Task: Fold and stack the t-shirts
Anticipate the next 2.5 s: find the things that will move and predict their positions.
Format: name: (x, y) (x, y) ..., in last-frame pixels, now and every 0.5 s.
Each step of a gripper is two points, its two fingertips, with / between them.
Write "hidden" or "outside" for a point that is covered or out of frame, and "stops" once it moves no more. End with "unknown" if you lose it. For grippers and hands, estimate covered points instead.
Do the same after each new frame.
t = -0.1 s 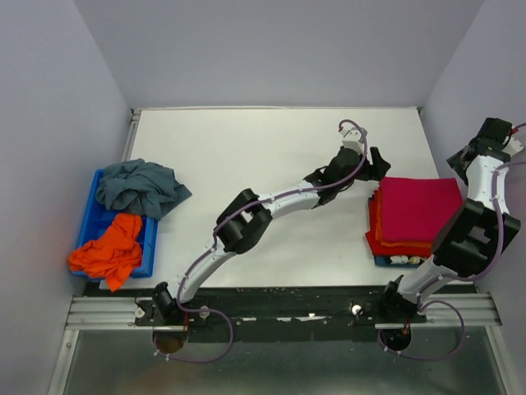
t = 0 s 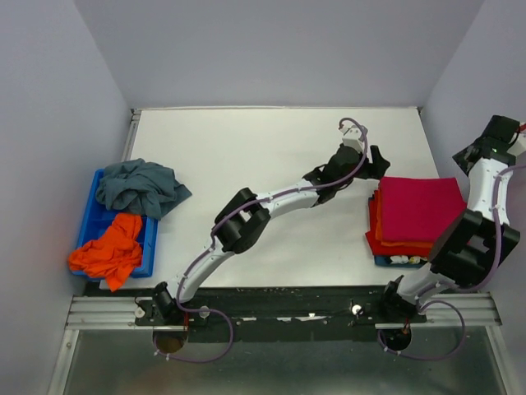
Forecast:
robot's left gripper: (368, 160)/(386, 163) (382, 182)/(382, 182) (395, 200)/(395, 200) (387, 225)/(387, 225) (323, 175)/(323, 175) (236, 184)/(259, 182)
robot's right gripper: (463, 164)/(474, 178) (470, 201)/(470, 201) (454, 237)/(454, 237) (458, 243)/(458, 243) (395, 155)/(416, 173) (324, 167)/(350, 169)

